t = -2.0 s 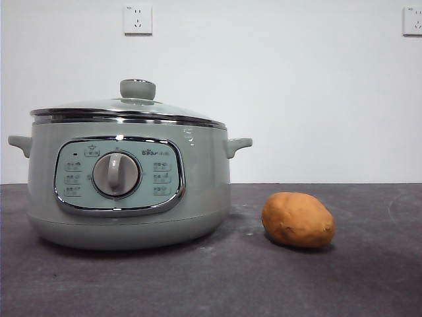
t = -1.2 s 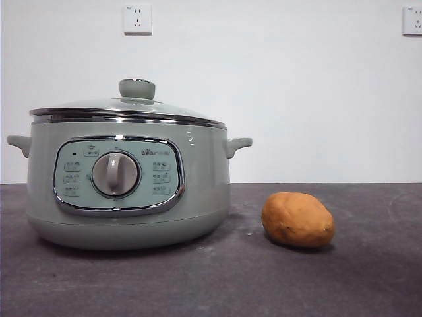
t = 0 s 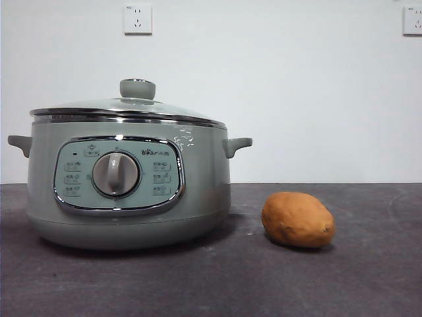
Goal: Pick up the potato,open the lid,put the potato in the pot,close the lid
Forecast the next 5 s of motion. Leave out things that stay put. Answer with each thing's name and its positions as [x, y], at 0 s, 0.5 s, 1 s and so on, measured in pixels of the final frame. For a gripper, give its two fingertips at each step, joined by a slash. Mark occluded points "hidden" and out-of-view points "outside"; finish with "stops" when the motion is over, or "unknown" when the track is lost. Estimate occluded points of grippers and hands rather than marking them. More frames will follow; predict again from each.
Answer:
orange-brown potato: [298, 220] [298, 220] [298, 220] [298, 220] [308, 200] [332, 129] [350, 92] [348, 90] [309, 47] [182, 54] [143, 119]
glass pot lid with knob: [129, 108] [129, 108] [129, 108] [129, 108] [129, 108] [129, 108] [129, 108] [128, 106] [118, 73] hidden hidden
left gripper: outside outside outside outside outside [88, 31]/[118, 19] [123, 97]/[164, 89] [125, 94]/[156, 93] [114, 53]/[146, 52] outside outside
right gripper: outside [355, 18]/[379, 40] [304, 62]/[352, 82] [269, 160]/[327, 168] [272, 212]/[333, 202] [293, 140]/[360, 130] [311, 105]/[380, 95] [309, 102]/[378, 92] [272, 53]/[337, 51] [152, 54]/[206, 63] [107, 146]/[156, 148]

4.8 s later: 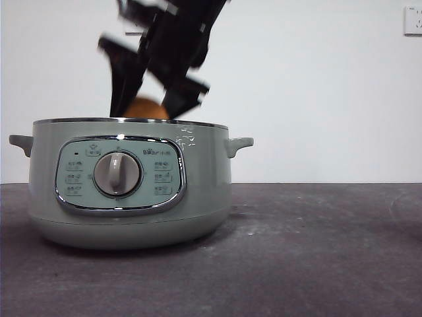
glass pot lid with knob: hidden hidden hidden [86, 11] [112, 63] [132, 91] [138, 103] [132, 108] stops
left gripper: outside outside outside outside [123, 57]/[155, 61] [132, 70]/[164, 74] [135, 88]/[167, 88] [128, 98]/[160, 96] [125, 99]/[158, 98] [120, 72]/[157, 67] outside
right gripper: [112, 123]/[162, 123] [101, 174]/[149, 178] [96, 170]/[153, 177] outside outside outside outside outside outside outside outside

